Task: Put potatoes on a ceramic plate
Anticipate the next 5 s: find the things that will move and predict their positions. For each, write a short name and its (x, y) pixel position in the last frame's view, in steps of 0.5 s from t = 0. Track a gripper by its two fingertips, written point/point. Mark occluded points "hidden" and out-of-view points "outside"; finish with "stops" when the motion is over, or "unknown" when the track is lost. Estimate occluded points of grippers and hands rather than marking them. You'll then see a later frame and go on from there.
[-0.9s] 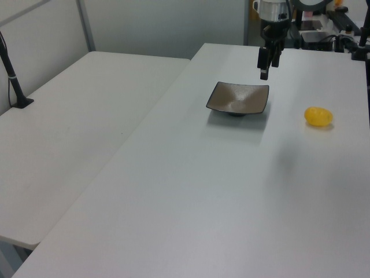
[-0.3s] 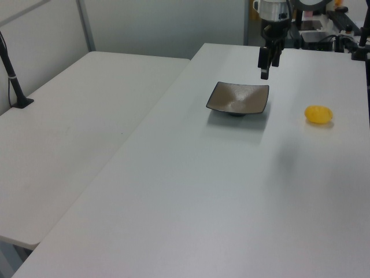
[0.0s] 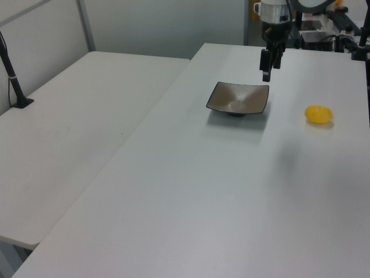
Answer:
yellow potato: (319, 115) (319, 115) (319, 115) (319, 115) (319, 115) (319, 115) (318, 114) (309, 104) (290, 89) (264, 93) (238, 99)
gripper: (276, 69)/(267, 81) (290, 74)/(287, 86) (309, 76)/(307, 88) (318, 88)/(314, 99) (320, 97)/(315, 109) (319, 105)/(314, 117) (318, 111)/(314, 119) (308, 100)/(304, 108) (291, 87)/(285, 93) (265, 91)/(256, 96) (261, 86)/(248, 92)

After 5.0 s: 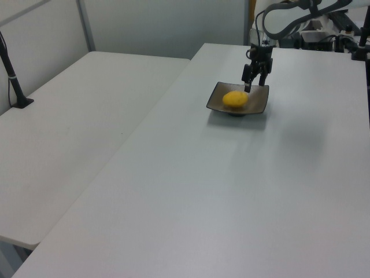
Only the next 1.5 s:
gripper: (261, 86)/(248, 92) (268, 78)/(256, 85) (280, 67)/(269, 77) (284, 53)/(274, 64)

